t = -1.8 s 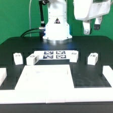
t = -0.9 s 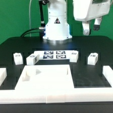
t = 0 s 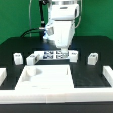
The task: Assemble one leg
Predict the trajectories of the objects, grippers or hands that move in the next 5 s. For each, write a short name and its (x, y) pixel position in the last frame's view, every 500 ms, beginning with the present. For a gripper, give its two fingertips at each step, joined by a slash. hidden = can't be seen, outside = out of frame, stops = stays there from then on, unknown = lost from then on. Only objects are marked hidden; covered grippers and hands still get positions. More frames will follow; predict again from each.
white square tabletop: (46, 78) (46, 78) (46, 78) (46, 78) (46, 78) (51, 78) (69, 77) (81, 77) (84, 78) stops
robot gripper: (65, 58)/(67, 50) (53, 67)/(54, 57) (51, 73)/(51, 63) (49, 75)/(49, 68) (50, 73)/(49, 70) (55, 73)/(55, 70) (71, 72)/(70, 69) (81, 72)/(80, 70) (83, 74)/(82, 68) (83, 75)/(82, 65) (81, 72)/(82, 62)

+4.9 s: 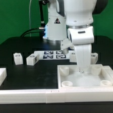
robot gripper: (82, 73)/(81, 63) (79, 68)/(83, 58) (76, 62)/(85, 53) (77, 59)/(91, 54) (79, 57)/(98, 56) (80, 55)/(101, 57) (78, 55)/(99, 56) (80, 55)/(100, 56) (81, 54)/(101, 56) (83, 55)/(100, 57) (85, 58)/(99, 59)

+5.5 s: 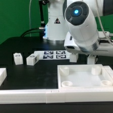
white table leg with tags: (92, 59) (93, 49) (94, 43) (97, 42) (103, 39) (106, 38) (106, 44) (106, 47) (108, 57) (108, 67) (106, 70)
robot gripper: (88, 58)/(96, 59) (89, 48)/(98, 49) (90, 42)/(99, 43) (92, 42)/(103, 42) (97, 40)/(109, 39) (100, 41)/(112, 39) (98, 47)/(111, 45) (99, 51)/(112, 48) (100, 59)/(112, 57) (100, 69)/(112, 67) (98, 73)/(111, 70)

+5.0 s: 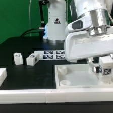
white table leg with tags: (106, 70) (103, 70) (103, 71) (103, 71) (103, 71) (103, 71) (103, 71) (103, 71) (104, 70) stops
robot gripper: (98, 73)/(111, 70) (95, 74)/(109, 71) (89, 75)/(112, 70) (90, 70)/(112, 66) (91, 66)/(112, 62) (90, 66)/(112, 62) (89, 66)/(112, 61) (91, 67)/(112, 62) (95, 68)/(112, 64) (97, 67)/(111, 65) (97, 66)/(111, 67)

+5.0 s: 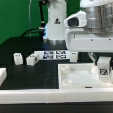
white square tabletop: (84, 76) (84, 77) (84, 77) (84, 77) (84, 77) (84, 77) (84, 77) (83, 77) (80, 76) (83, 77) (84, 78)
white table leg with tags: (104, 70) (105, 71) (106, 71) (105, 70) (105, 70) (105, 70) (105, 70) (104, 70) (100, 70) (104, 70) (106, 71)
robot gripper: (97, 66)/(111, 67) (100, 65)/(111, 69) (103, 65)/(111, 71) (100, 64)/(112, 71) (95, 66)/(112, 70) (92, 68)/(112, 67) (93, 69)/(112, 66) (95, 68)/(111, 67) (92, 68)/(107, 69) (94, 68)/(105, 72) (98, 67)/(106, 73)

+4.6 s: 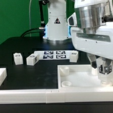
white table leg with tags: (105, 70) (106, 71) (106, 71) (105, 70) (104, 70) (105, 70) (105, 70) (105, 71) (107, 71) (109, 71) (109, 71)
robot gripper: (95, 68)/(105, 72) (99, 67)/(106, 74) (96, 68)/(108, 72) (94, 69)/(111, 70) (92, 70)/(112, 68) (96, 71)/(112, 69) (97, 70)/(112, 70) (98, 69)/(111, 71) (102, 68)/(112, 73) (105, 68)/(112, 74) (101, 69)/(112, 73)

